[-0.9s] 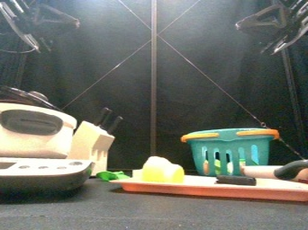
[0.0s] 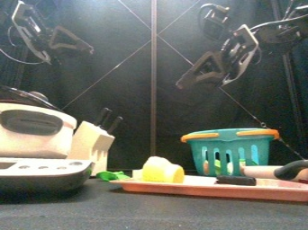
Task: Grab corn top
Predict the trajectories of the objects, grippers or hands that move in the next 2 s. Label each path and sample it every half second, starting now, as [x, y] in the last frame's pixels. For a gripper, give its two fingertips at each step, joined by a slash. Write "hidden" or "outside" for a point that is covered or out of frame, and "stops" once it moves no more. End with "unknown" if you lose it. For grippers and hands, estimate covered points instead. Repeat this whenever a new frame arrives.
left gripper: [92, 49]/[91, 53] [89, 59]/[88, 62] [87, 64]/[86, 67] stops
right gripper: [177, 85]/[180, 88] [160, 124]/[163, 128] [149, 154]/[156, 157] [149, 166]/[158, 168] [154, 170]/[164, 171]

